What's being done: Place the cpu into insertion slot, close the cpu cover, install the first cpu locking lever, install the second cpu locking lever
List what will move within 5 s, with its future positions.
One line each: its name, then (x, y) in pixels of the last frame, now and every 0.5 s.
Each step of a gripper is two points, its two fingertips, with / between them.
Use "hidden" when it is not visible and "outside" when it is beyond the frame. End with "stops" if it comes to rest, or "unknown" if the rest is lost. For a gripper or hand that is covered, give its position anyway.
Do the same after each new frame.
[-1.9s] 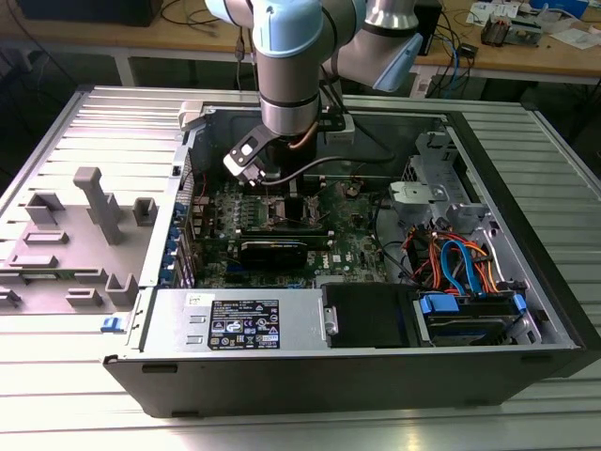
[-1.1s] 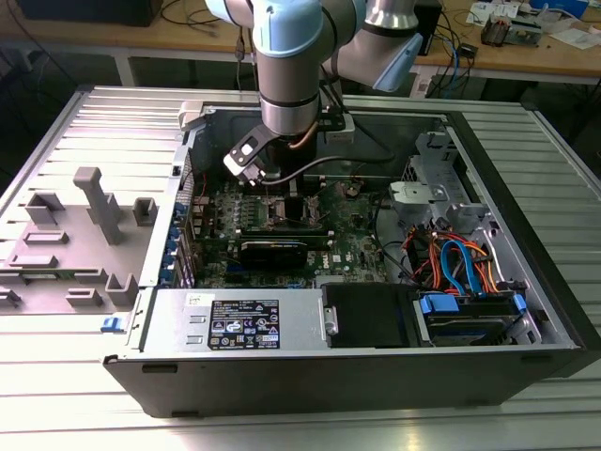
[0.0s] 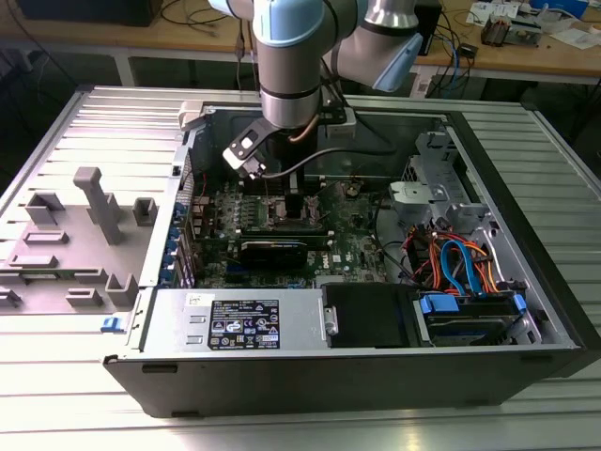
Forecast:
gripper: (294, 218)/(292, 199) (293, 211)/(292, 205) (293, 208)/(293, 207) (293, 208)/(293, 207) (293, 208)/(293, 207) (293, 207)/(293, 207) (293, 204)/(293, 204) stops

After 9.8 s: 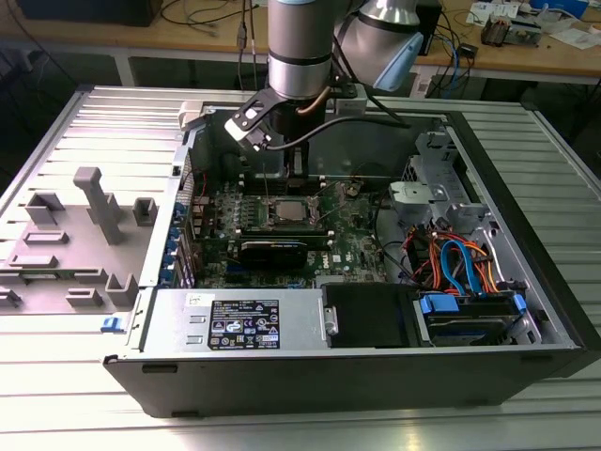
gripper: (293, 193)/(293, 193) (294, 191)/(294, 191) (294, 191)/(294, 191) (295, 191)/(295, 191) (297, 191)/(297, 191) (297, 191)/(297, 191) (299, 191)/(299, 191) (299, 190)/(299, 190) (300, 189)/(300, 188) (303, 189)/(303, 188) (309, 189)/(309, 188)

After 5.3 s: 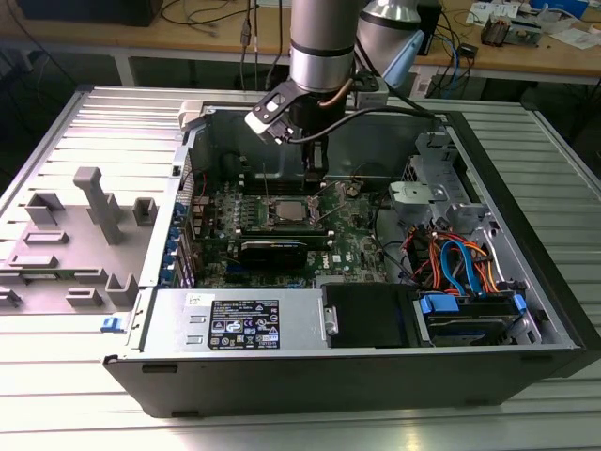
gripper: (310, 189)/(310, 188) (310, 187)/(310, 187) (310, 186)/(310, 186) (313, 186)/(313, 186) (317, 186)/(317, 186) stops

